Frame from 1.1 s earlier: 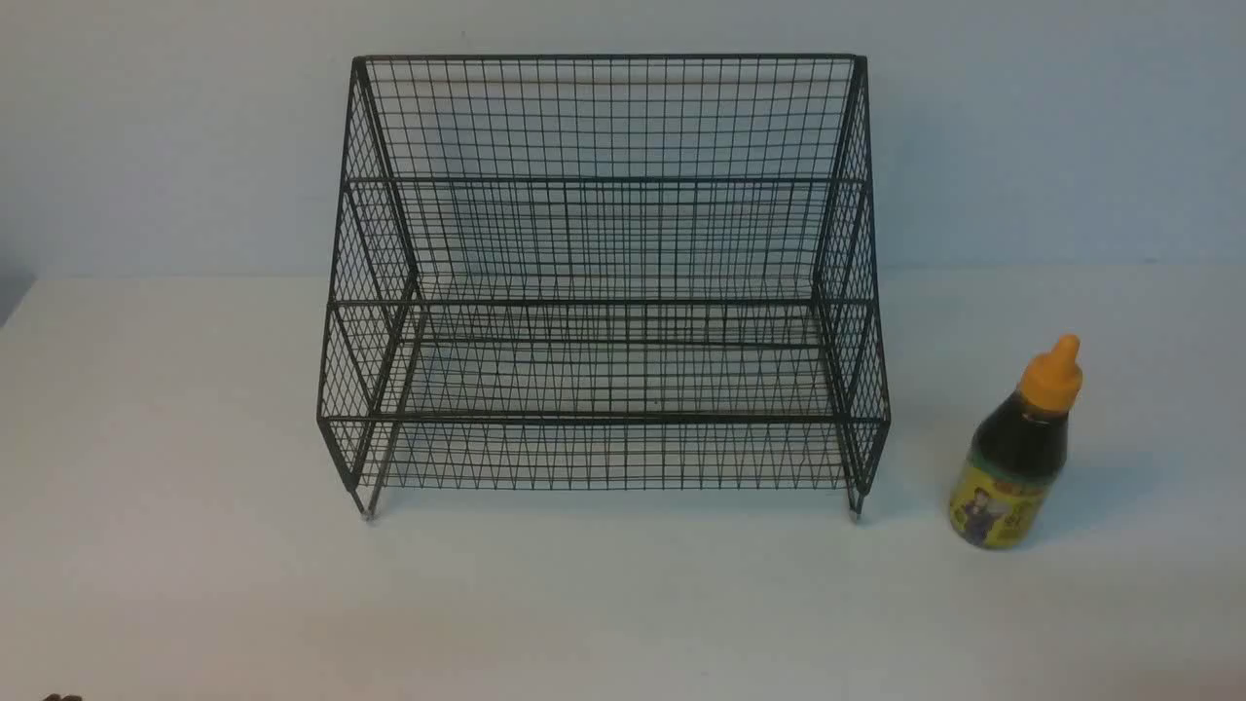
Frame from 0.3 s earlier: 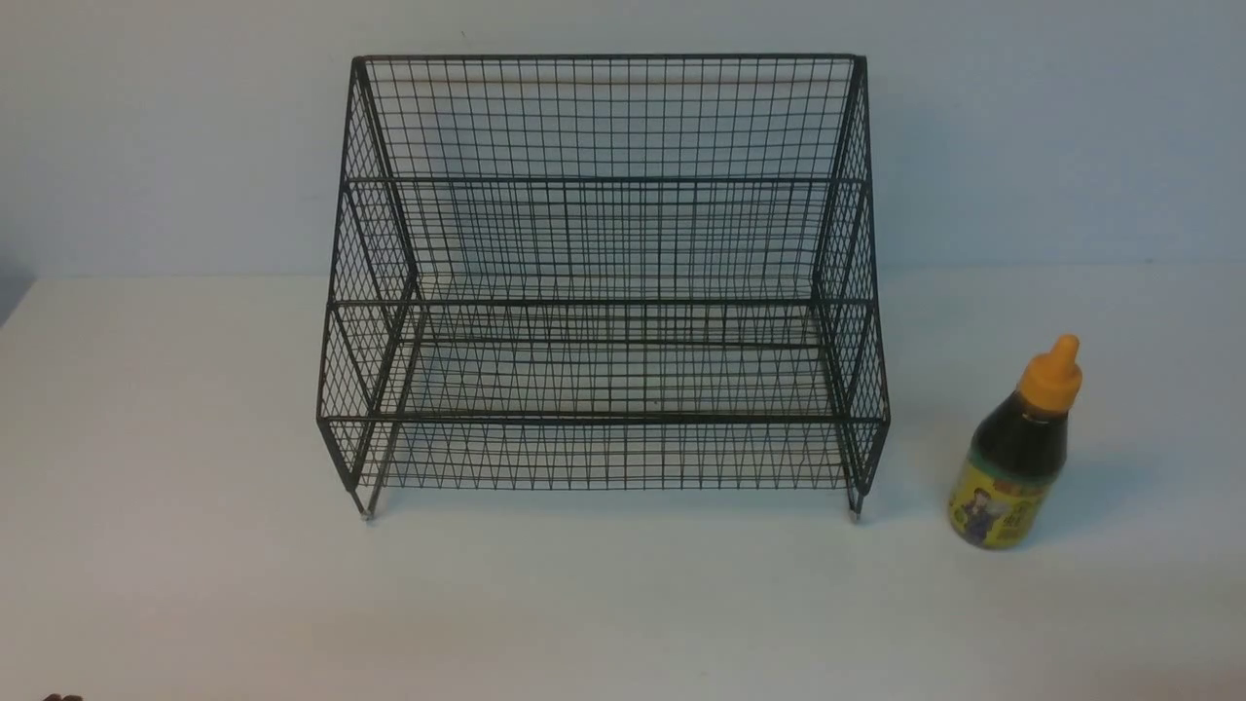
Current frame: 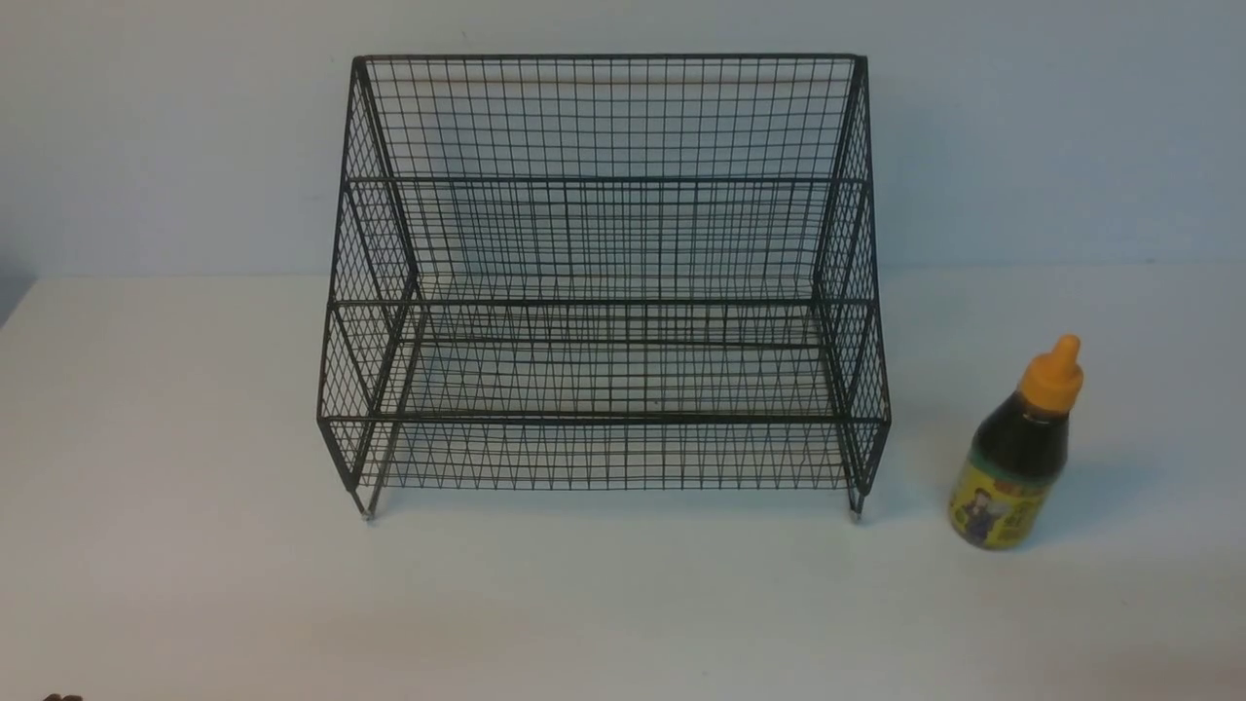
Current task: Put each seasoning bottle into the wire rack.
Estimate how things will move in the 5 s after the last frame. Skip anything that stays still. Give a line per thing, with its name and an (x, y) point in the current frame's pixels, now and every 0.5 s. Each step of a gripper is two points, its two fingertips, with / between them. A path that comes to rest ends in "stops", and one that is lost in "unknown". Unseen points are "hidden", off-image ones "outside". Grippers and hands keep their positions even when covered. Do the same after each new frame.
dark sauce bottle with orange cap: (1014, 452) (1014, 452) (1014, 452) (1014, 452) (1010, 427) (953, 249) (758, 162) (734, 251) (720, 288) (713, 300) (713, 300)
robot's right gripper: outside outside outside (1054, 303)/(1120, 298) (1013, 348)/(1055, 343) (924, 91)/(973, 72) (709, 28)/(749, 9) (693, 134)/(728, 124) (691, 163)/(727, 158) (698, 143)/(762, 132) outside

